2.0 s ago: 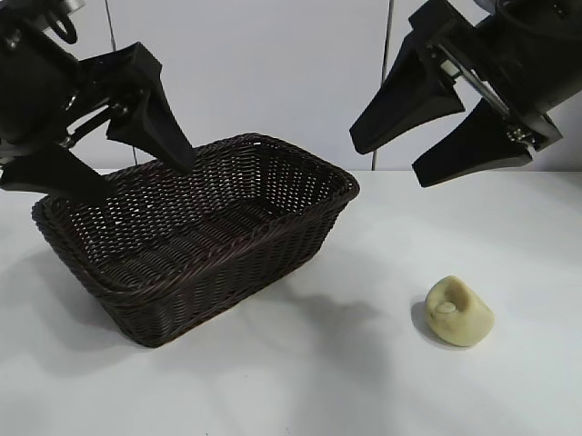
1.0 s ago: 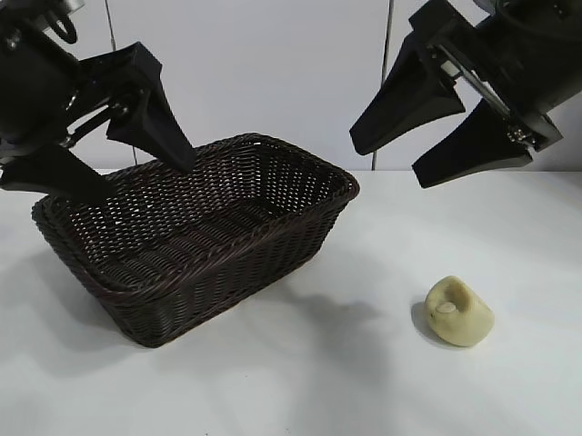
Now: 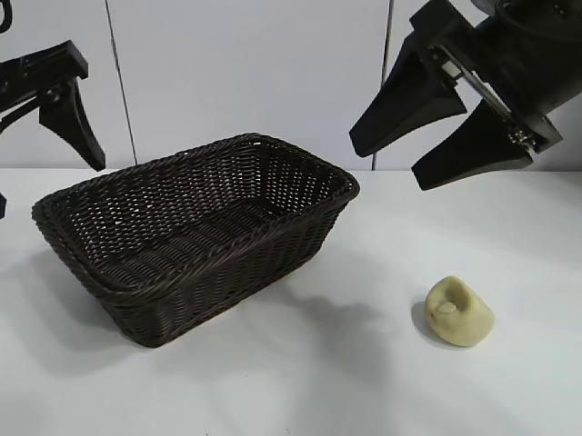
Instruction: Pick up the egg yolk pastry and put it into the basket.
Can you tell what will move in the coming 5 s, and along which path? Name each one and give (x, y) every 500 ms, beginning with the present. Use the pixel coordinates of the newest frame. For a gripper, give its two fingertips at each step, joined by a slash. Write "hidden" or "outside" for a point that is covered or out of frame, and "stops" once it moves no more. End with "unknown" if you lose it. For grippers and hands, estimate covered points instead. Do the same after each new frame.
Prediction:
dark brown wicker basket: (195, 236) (195, 236) (195, 236) (195, 236) (213, 236) (209, 230) (185, 233) (202, 267) (209, 284) stops
robot's left gripper: (30, 208)/(94, 182) (47, 267)/(110, 240) (64, 267)/(122, 239) (66, 289)/(125, 260) (95, 274)/(104, 270) (80, 238)/(90, 234) (55, 222)/(64, 219) (81, 253)/(90, 250) (90, 270)/(98, 268) (79, 273)/(122, 258) (43, 223)/(99, 211)

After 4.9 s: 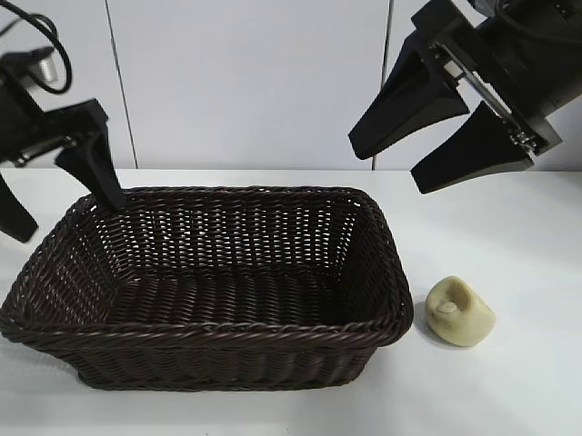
robot's left gripper: (56, 236)/(111, 221) outside/(36, 185) outside outside outside stops
robot's right gripper: (364, 161)/(402, 184) (364, 161)/(402, 184) (364, 161)/(402, 184) (364, 161)/(402, 184) (364, 161)/(402, 184) (364, 161)/(402, 184) (365, 163)/(404, 186) (402, 144)/(446, 161) (503, 212)/(555, 215) (467, 261)/(513, 274) (444, 283)/(489, 298)

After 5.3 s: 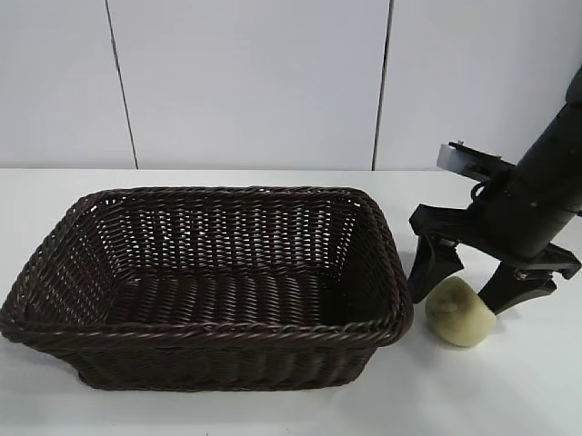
pale yellow egg yolk pastry: (458, 312) (463, 253) (445, 165) (345, 165) (243, 231) (249, 277) (246, 293) (243, 304) stops
robot's right gripper: (422, 302)/(466, 314) (448, 300)/(451, 301) (449, 117)/(452, 119) (294, 160)/(297, 161) (231, 220)/(233, 220) (238, 281)/(241, 281) (192, 263)/(252, 268) (178, 162)/(243, 173) (351, 157)/(404, 157) (542, 145)/outside outside

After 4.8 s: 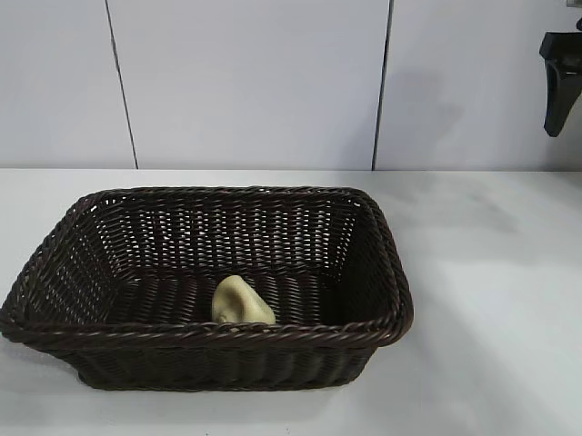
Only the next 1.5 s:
robot's right gripper: (565, 136)/outside outside outside outside

